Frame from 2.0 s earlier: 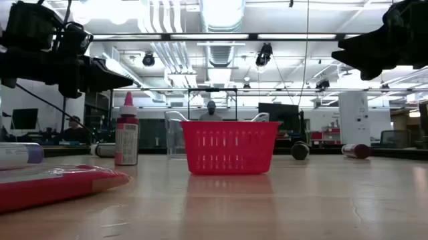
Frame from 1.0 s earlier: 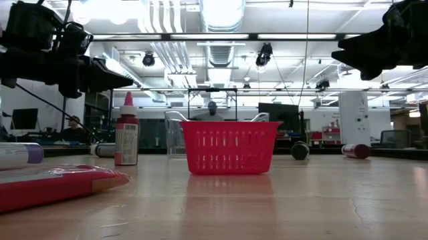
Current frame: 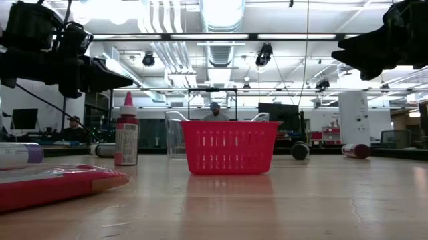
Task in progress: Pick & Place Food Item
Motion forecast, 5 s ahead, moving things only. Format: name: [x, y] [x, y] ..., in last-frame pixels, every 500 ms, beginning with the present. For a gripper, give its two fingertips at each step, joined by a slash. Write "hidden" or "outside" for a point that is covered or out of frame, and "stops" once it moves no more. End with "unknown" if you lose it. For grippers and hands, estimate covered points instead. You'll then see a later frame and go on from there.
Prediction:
robot's right gripper: [339, 45]/[332, 55] [338, 45]/[332, 55] [338, 45]/[332, 55] [338, 46]/[332, 57] [339, 45]/[332, 57] [342, 30]/[333, 44] [342, 29]/[334, 43] [344, 9]/[342, 24] [321, 20]/[327, 31] [319, 41]/[333, 50] [295, 53]/[311, 59]

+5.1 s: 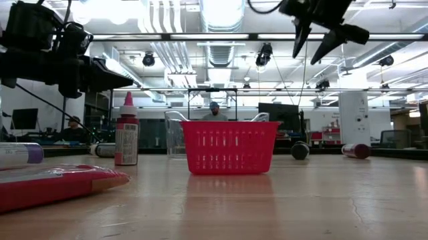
robot's right gripper: [294, 59]/[310, 64] [292, 99]/[310, 102] [295, 128]/[313, 129] [296, 146]/[316, 148] [299, 150]/[318, 153] [296, 148]/[315, 151] [294, 140]/[311, 144] [301, 147]/[319, 151] [300, 156]/[319, 160] [301, 157]/[319, 160] [305, 158]/[318, 160]

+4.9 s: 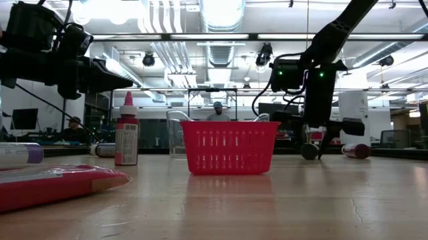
black-capped spice jar: [309, 151] [308, 151] [304, 138] [286, 120] [269, 101] [251, 101] [236, 107] [237, 114] [237, 123] hidden hidden
robot's right gripper: [304, 158]/[318, 160] [304, 158]/[317, 160] [299, 142]/[310, 144] [288, 120]/[298, 124] [257, 97]/[266, 102] [235, 88]/[242, 93] [225, 104]/[232, 108] [229, 117]/[238, 119] [229, 127]/[239, 129] [230, 141]/[240, 142] [231, 142]/[241, 143]

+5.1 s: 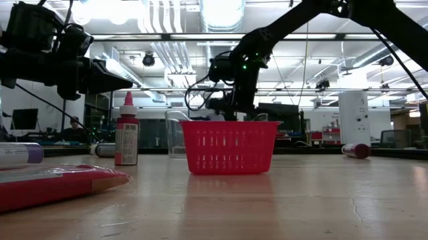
robot's right gripper: [230, 139]/[240, 140] [223, 127]/[232, 128] [218, 125]/[222, 126] [223, 130]/[224, 131] [222, 138]/[225, 139] [223, 147]/[227, 147] [224, 150]/[227, 151] [220, 149]/[225, 150] [219, 149]/[225, 150] [215, 120]/[222, 123] [232, 68]/[241, 73]

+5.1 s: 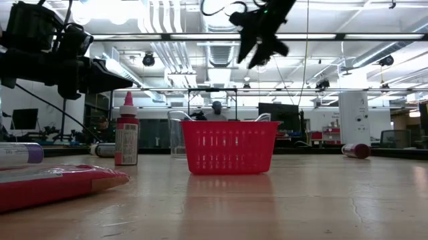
red-capped spice jar: [356, 151] [356, 151] [356, 151] [356, 151] [356, 151] [356, 151] [356, 151] [356, 151] [356, 151] [354, 149] [344, 140]
robot's right gripper: [239, 64]/[248, 69] [291, 77]/[303, 77] [321, 110]/[335, 108] [345, 125]/[361, 124] [344, 136]/[360, 135] [347, 148]/[363, 147] [349, 157]/[365, 155] [349, 157]/[364, 155] [351, 157]/[363, 156] [351, 157]/[363, 156] [341, 148]/[353, 148]

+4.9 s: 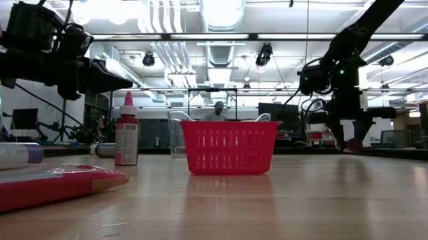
red-capped spice jar: [350, 145] [322, 123] [294, 100] [266, 85] [240, 96] [231, 109] hidden hidden hidden hidden hidden
robot's right gripper: [343, 151]/[356, 150] [323, 127]/[334, 129] [284, 91]/[291, 96] [260, 86]/[266, 91] [233, 98]/[239, 102] [230, 117]/[234, 120] [232, 134]/[235, 136] [233, 138]/[237, 139] [235, 144]/[238, 145] stops

